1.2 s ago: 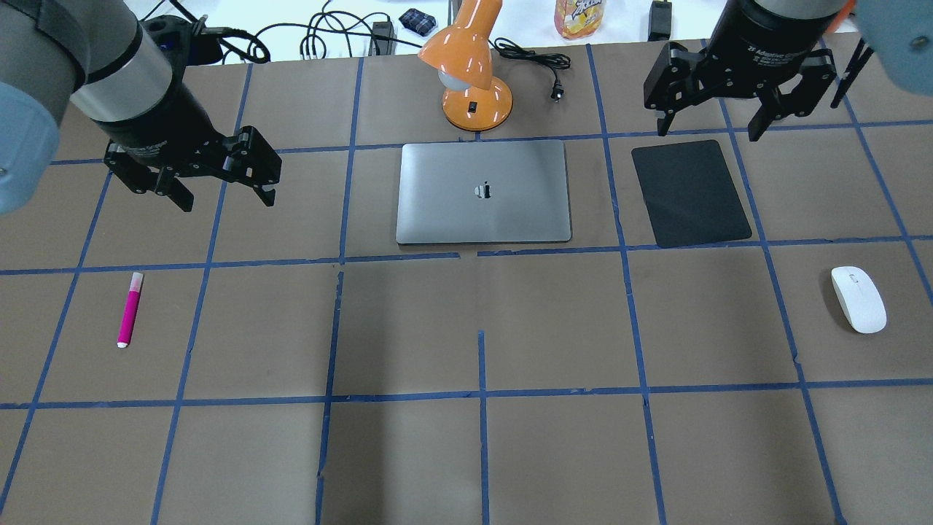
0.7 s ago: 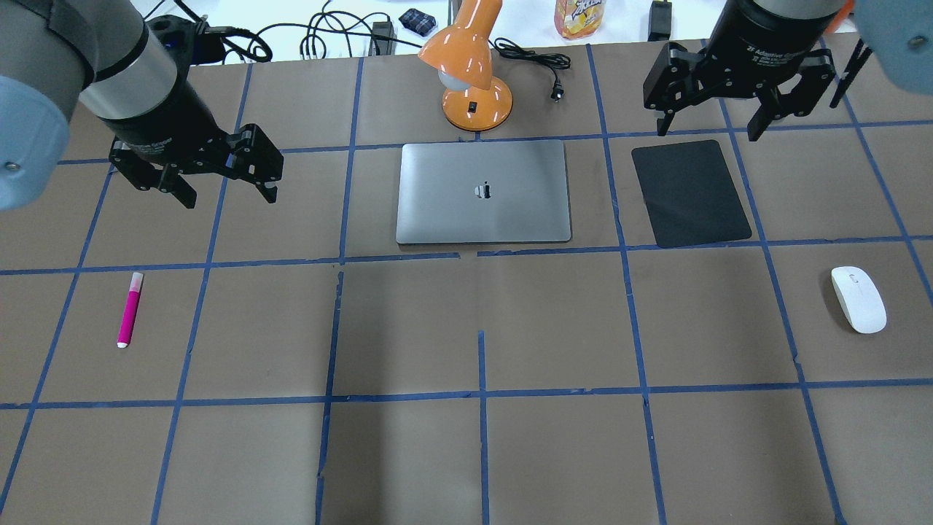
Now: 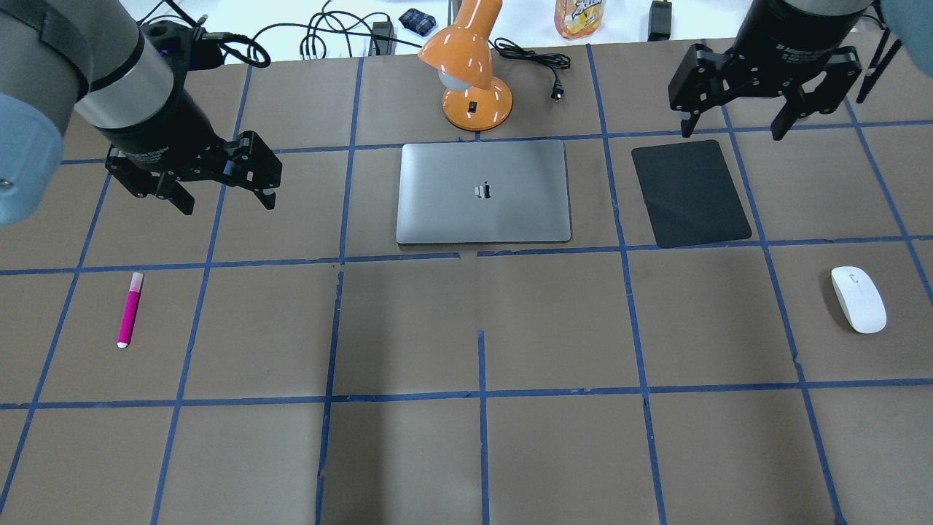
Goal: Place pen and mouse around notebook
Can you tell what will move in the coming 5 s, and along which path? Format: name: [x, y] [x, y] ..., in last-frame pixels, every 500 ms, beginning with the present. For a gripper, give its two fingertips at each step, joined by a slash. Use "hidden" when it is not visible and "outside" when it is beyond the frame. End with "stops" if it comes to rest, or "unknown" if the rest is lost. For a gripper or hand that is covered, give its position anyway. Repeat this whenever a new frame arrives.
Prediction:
pink marker pen: [130, 309] [130, 309] [130, 309] [130, 309] [130, 309] [130, 309] [130, 309] [129, 308] [127, 306] [126, 302] [164, 274]
white computer mouse: [859, 299] [859, 299] [859, 299] [859, 299] [859, 299] [859, 299] [859, 299] [858, 290] [856, 274] [843, 252] [757, 195]
robot's left gripper: [196, 208]/[270, 202] [194, 215]/[268, 210] [162, 217]/[233, 206] [96, 233]/[162, 221] [60, 265]/[118, 254] [72, 289]/[126, 281] [98, 305]/[147, 297] [114, 309]/[150, 303] [128, 309]/[139, 307] [121, 299]/[130, 298] [163, 268]/[173, 265]
robot's right gripper: [688, 131]/[771, 134] [838, 147]/[918, 144] [898, 217]/outside [873, 271]/outside [841, 284]/[897, 277] [838, 291]/[891, 286] [832, 298]/[884, 295] [835, 299]/[876, 296] [843, 293]/[878, 291] [810, 239]/[847, 237] [720, 184]/[754, 182]

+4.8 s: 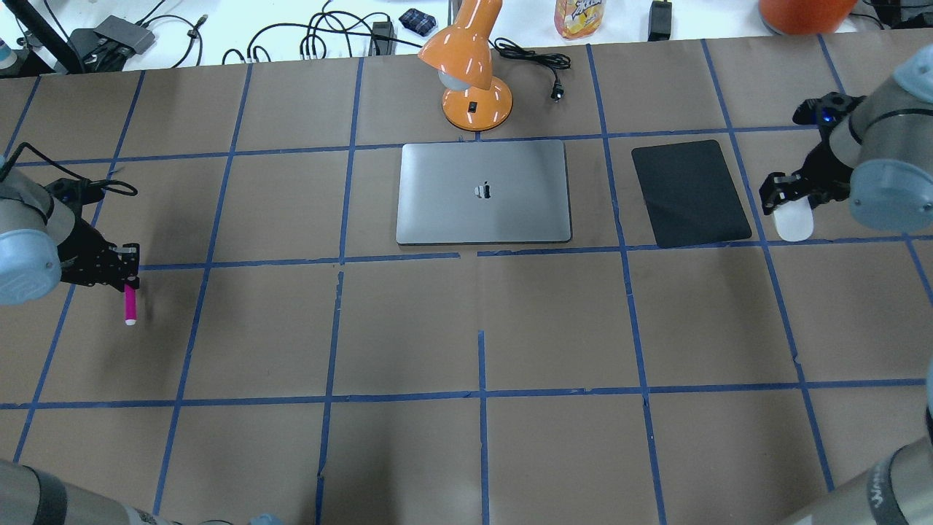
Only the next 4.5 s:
pink marker pen: [130, 287] [231, 256] [323, 256] [376, 264] [434, 277] [472, 280] [483, 279] stops
white computer mouse: [790, 210] [708, 178] [695, 191] stops
robot's left gripper: [138, 280]/[148, 277] [228, 252]/[237, 248] [316, 255]/[323, 248] [383, 269]/[389, 261] [432, 282]/[435, 273] [468, 277]/[471, 269] [477, 285]/[482, 269] [438, 274]/[462, 231] [368, 243]/[411, 209] [273, 207]/[332, 190]
robot's right gripper: [749, 198]/[784, 196] [687, 177]/[720, 175] [678, 190]/[713, 188] [677, 186]/[722, 183] [694, 151]/[752, 150] [706, 146]/[780, 151] [672, 159]/[753, 163] [655, 157]/[737, 163] [652, 148]/[733, 154] [652, 144]/[733, 146]

